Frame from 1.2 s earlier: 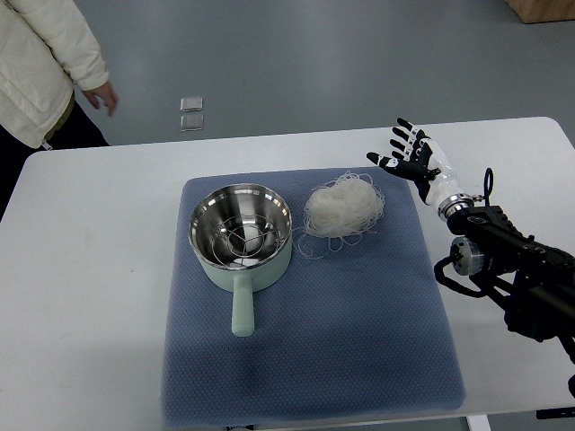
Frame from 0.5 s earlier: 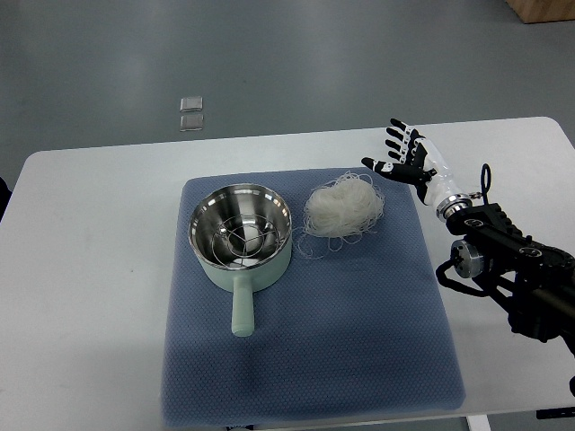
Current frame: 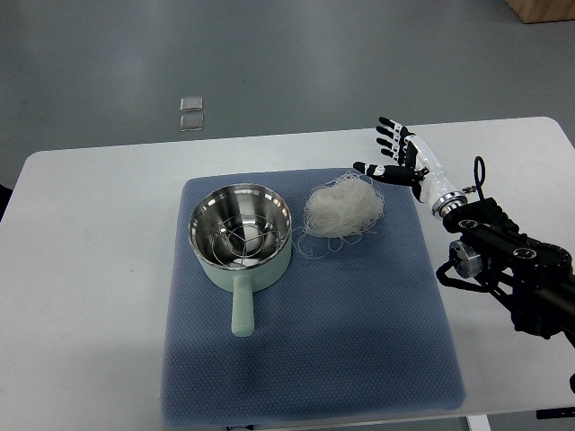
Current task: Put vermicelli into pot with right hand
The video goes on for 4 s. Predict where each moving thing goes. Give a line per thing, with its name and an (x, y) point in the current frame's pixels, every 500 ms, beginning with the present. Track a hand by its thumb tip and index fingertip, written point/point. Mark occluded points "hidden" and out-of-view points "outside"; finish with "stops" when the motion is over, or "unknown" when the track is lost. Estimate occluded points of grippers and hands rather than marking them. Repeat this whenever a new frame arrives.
white vermicelli bundle: (343, 209) (343, 209) (343, 210) (341, 212) (332, 201) (289, 145) (236, 177) (240, 224) (241, 227)
black and white robot hand: (354, 165)/(379, 119) (341, 187)/(335, 133) (344, 215)/(300, 162) (361, 231)/(314, 195) (339, 207)/(313, 185) (294, 140)/(277, 112) (244, 164)/(207, 130) (265, 167)/(230, 107) (339, 139)/(351, 85)

